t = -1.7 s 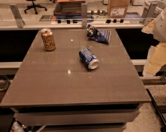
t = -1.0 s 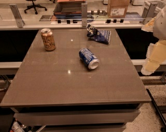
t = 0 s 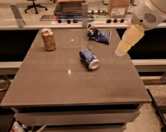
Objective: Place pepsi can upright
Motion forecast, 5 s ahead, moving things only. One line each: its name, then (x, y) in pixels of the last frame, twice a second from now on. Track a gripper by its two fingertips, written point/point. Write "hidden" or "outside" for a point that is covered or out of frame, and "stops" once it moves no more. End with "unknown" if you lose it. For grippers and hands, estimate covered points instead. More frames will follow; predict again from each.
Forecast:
robot gripper: (118, 54)/(127, 24) (105, 51)/(121, 28) (94, 47)/(119, 33) (86, 46)/(118, 37) (80, 48)/(113, 41) (74, 51)/(109, 45) (72, 54)/(106, 47) (72, 57)/(104, 47) (75, 60)/(102, 50) (79, 62)/(98, 54) (83, 61)/(95, 55)

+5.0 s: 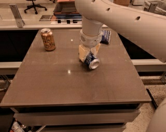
blue Pepsi can: (89, 59) (88, 59) (88, 59) (90, 59) (94, 58) (98, 54) (102, 48) (104, 44) (105, 43) (101, 41) (98, 42)
robot gripper: (83, 61)/(95, 55) (83, 62)/(94, 56) (83, 61)/(95, 55) (84, 61)/(96, 55) (88, 60)/(98, 55) (92, 55)/(101, 51) (95, 49)/(103, 45) (98, 46)/(105, 42) (98, 44)/(105, 40) (95, 43)/(102, 38) (92, 45)/(101, 39)

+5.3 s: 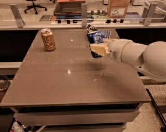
blue Pepsi can: (96, 44) (93, 50) (92, 53) (92, 53) (91, 53) (90, 53) stops
robot gripper: (90, 47)/(100, 40) (88, 52)/(98, 46) (87, 55)/(97, 49) (86, 56)/(97, 50) (85, 57)/(96, 51) (85, 57)/(95, 51) (85, 57)/(95, 51) stops

